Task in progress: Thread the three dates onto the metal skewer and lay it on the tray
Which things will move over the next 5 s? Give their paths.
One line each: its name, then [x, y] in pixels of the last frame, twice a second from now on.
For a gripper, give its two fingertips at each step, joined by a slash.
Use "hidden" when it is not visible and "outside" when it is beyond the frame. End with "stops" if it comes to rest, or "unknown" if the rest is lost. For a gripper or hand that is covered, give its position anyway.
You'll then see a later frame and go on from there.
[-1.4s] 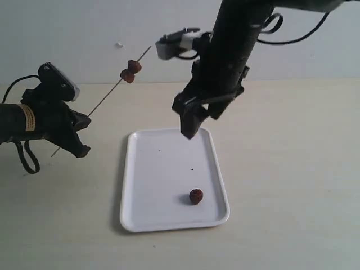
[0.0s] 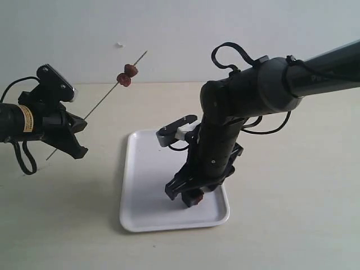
thin metal skewer: [97, 105] [98, 108] [100, 111] [109, 108] [117, 108] [120, 114] [121, 118] [118, 119] [118, 120] [119, 120] [124, 119]
dark red date: [124, 80] [127, 84] [130, 88] [139, 87] [147, 90] [152, 99] [153, 103] [151, 105] [151, 106] [153, 107] [159, 105]
dark red date: [130, 71] [134, 75] [138, 80] [147, 78] [156, 82] [161, 92] [162, 96] [161, 98] [161, 99] [163, 100] [170, 99]
dark red date: [196, 196] [198, 149] [200, 101] hidden hidden hidden hidden hidden hidden [189, 90] [189, 93]
robot's left gripper: [84, 125]/[84, 126] [84, 125]/[84, 126] [84, 128]/[85, 129] [93, 125]/[93, 126] [103, 124]/[103, 125] [100, 129]/[100, 130] [98, 132]/[99, 133] [96, 133]/[96, 134] [97, 133]/[97, 134] [97, 133]/[98, 134] [106, 130]/[106, 131]
robot's right gripper: [186, 208]/[210, 192] [194, 206]/[206, 199] [196, 122]/[209, 117] [196, 73]/[204, 77] [205, 64]/[210, 71] [181, 72]/[188, 79] [181, 73]/[188, 79] [184, 79]/[191, 85] [179, 86]/[186, 92] stops

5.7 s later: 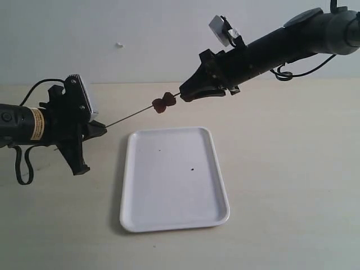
thin metal skewer: [123, 119] [115, 117] [115, 111] [134, 108] [154, 106] [166, 104] [170, 102] [168, 85] [167, 74] [169, 68] [172, 74]
dark red date: [159, 106] [150, 101] [145, 87] [159, 79] [175, 72] [184, 67] [186, 63] [181, 50] [178, 36] [182, 35] [186, 45]
dark red date: [169, 100] [159, 94] [153, 79] [165, 70] [180, 63] [188, 57] [189, 52] [183, 38] [181, 24] [186, 23] [191, 32]
dark red date: [187, 95] [189, 81] [193, 52] [195, 42] [196, 34] [196, 30] [195, 29] [192, 17] [191, 5] [197, 1] [205, 4]
robot's left gripper: [104, 130]/[104, 131] [97, 130]/[97, 131] [100, 128]/[101, 129] [145, 124]/[146, 124] [162, 127]/[163, 127] [162, 122]/[163, 122] [169, 123]/[170, 123] [168, 105]/[169, 104] [167, 96]/[168, 96] [168, 88]/[169, 88] [170, 96]/[171, 96]
robot's right gripper: [179, 92]/[185, 96] [183, 76]/[188, 81] [186, 48]/[192, 51] [190, 30]/[196, 32] [190, 25]/[195, 28] [188, 25]/[193, 28] [187, 25]/[193, 28] [186, 23]/[191, 26] [184, 25]/[190, 29] [190, 31]/[195, 33] [207, 10]/[215, 17]

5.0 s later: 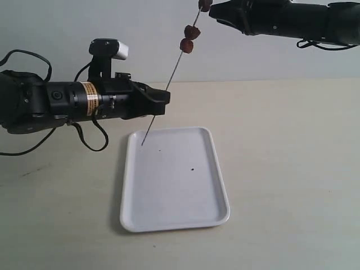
thin metal skewer: [173, 75] [173, 78] [174, 79] [174, 81] [174, 84] [173, 89] [168, 116] [156, 174] [153, 187] [152, 194] [158, 206]
dark red date: [187, 46] [188, 50] [187, 50] [186, 51] [186, 54] [187, 59] [185, 85] [176, 137] [172, 151] [169, 158] [165, 169]
dark red date: [192, 33] [193, 37] [192, 37] [191, 38] [191, 41] [191, 46] [189, 73] [181, 126] [177, 140] [173, 148] [167, 160]
dark red date: [205, 5] [206, 8] [205, 8] [203, 8] [203, 12] [204, 19] [202, 48] [192, 105] [188, 119] [182, 128] [172, 141]
robot's left gripper: [170, 97]/[171, 97] [171, 100]/[172, 100] [171, 101]/[172, 101] [172, 104]/[173, 104] [172, 107]/[173, 107] [172, 107]/[173, 107] [172, 131]/[173, 131] [158, 188]/[159, 188] [156, 201]/[157, 201] [153, 204]/[154, 204] [144, 208]/[160, 207]
robot's right gripper: [207, 10]/[215, 17] [208, 3]/[216, 10] [204, 0]/[209, 7] outside/[207, 5] [202, 9]/[207, 14] [201, 13]/[207, 17] [213, 15]/[224, 24] [214, 21]/[223, 32] [215, 32]/[215, 33] stops

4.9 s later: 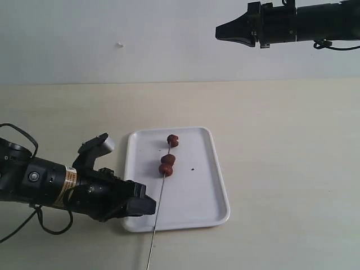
robot's left gripper: [146, 210]/[159, 209] [115, 149]/[117, 149] [33, 130]/[33, 130] outside outside outside outside outside outside outside outside
robot's right gripper: [214, 33]/[214, 33] [215, 37]/[215, 38] [209, 22]/[209, 23] [316, 43]/[317, 43] outside outside outside outside outside stops

